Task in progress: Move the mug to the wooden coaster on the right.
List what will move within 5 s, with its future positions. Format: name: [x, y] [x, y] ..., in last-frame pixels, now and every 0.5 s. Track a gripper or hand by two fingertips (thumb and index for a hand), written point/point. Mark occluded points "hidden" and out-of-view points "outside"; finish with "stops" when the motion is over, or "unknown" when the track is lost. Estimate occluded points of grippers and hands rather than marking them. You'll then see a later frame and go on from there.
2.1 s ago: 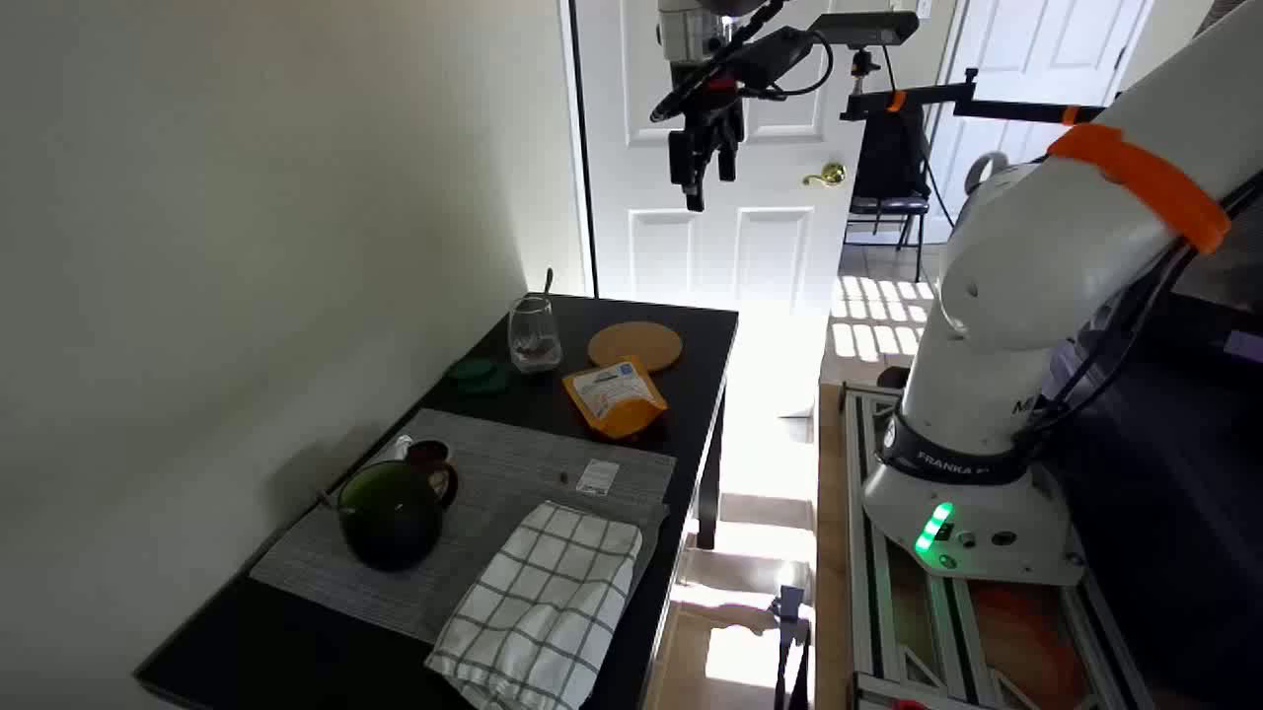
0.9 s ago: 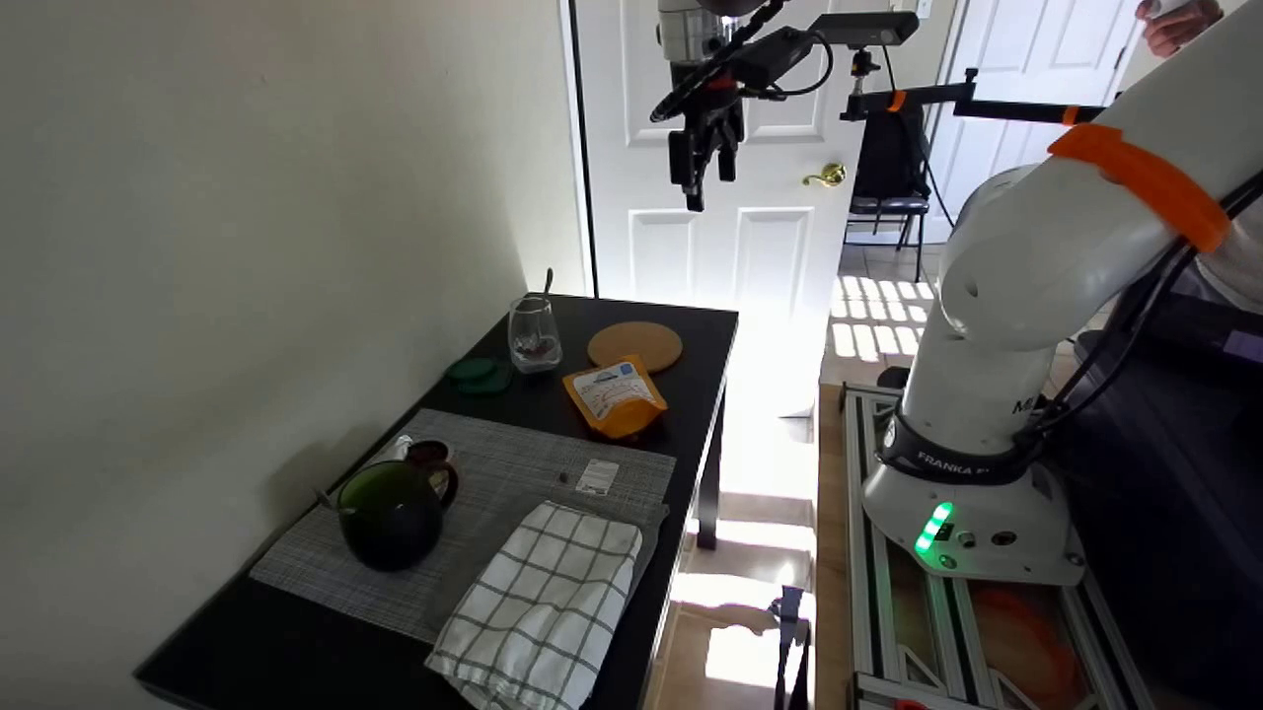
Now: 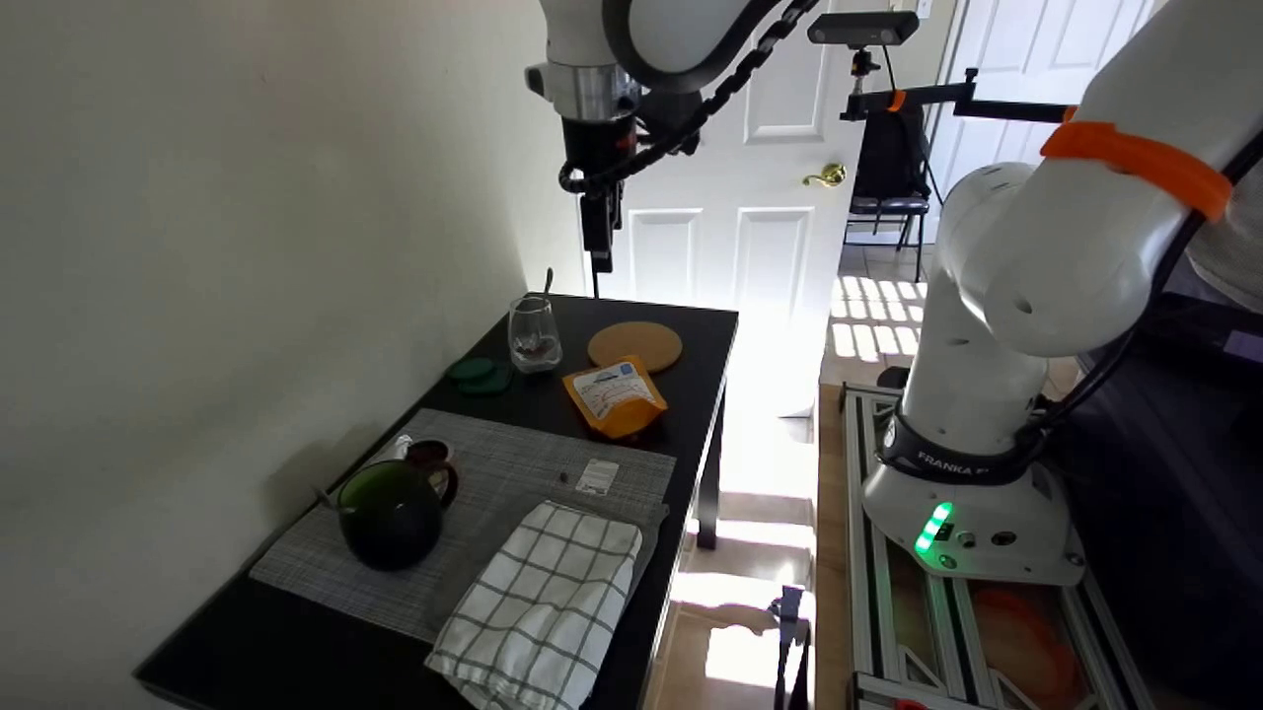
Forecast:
dark green mug with spoon: [393, 513] [393, 513] [393, 513] [393, 513] [393, 513] [393, 513] [393, 513] [392, 513] [381, 516] [364, 521] [373, 501]
human hand: outside outside outside outside [1165, 66]/[1134, 82] [1168, 76]/[1139, 93] [1171, 86]/[1145, 104] [1175, 88]/[1151, 106] [1177, 66]/[1156, 83] [1179, 26]/[1159, 38] [1180, 2]/[1160, 12]
gripper: [614, 228]/[606, 268] [570, 275]/[575, 316] [516, 291]/[528, 335] [429, 417]/[459, 465] [402, 458]/[448, 486] [418, 440]/[469, 461] [418, 437]/[466, 461] [416, 458]/[453, 481] [422, 476]/[433, 484] [415, 483]/[425, 491] [406, 467]/[416, 474]

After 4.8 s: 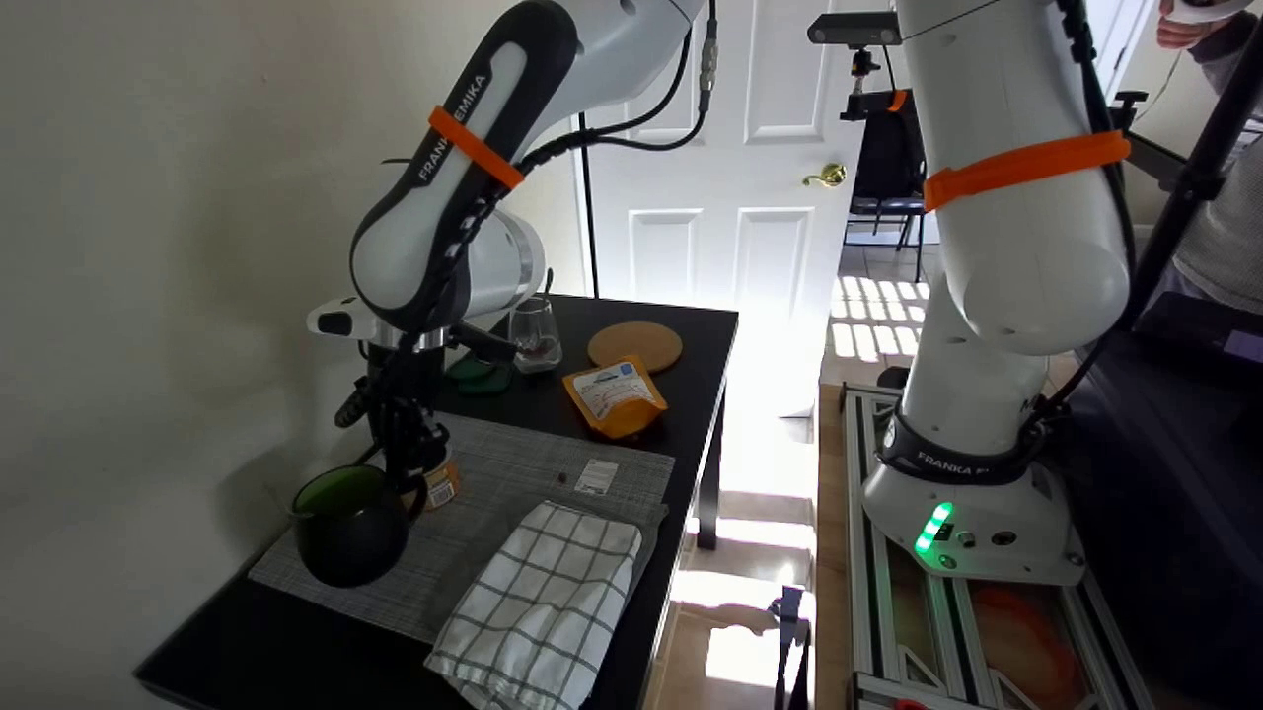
dark green mug with spoon: [353, 525] [403, 466] [462, 399] [500, 355] [519, 329] [559, 274] [613, 256] [621, 271] [630, 286] [635, 298] [633, 304]
gripper: [398, 482]/[408, 490] [442, 430]/[452, 437] [525, 340]/[531, 348] [541, 332]/[547, 339] [552, 318]/[556, 325] [598, 253]/[598, 260] [650, 249]/[646, 256] [675, 265]/[669, 271] [669, 289]/[661, 293] [665, 301]/[658, 305] [667, 307]/[660, 311]

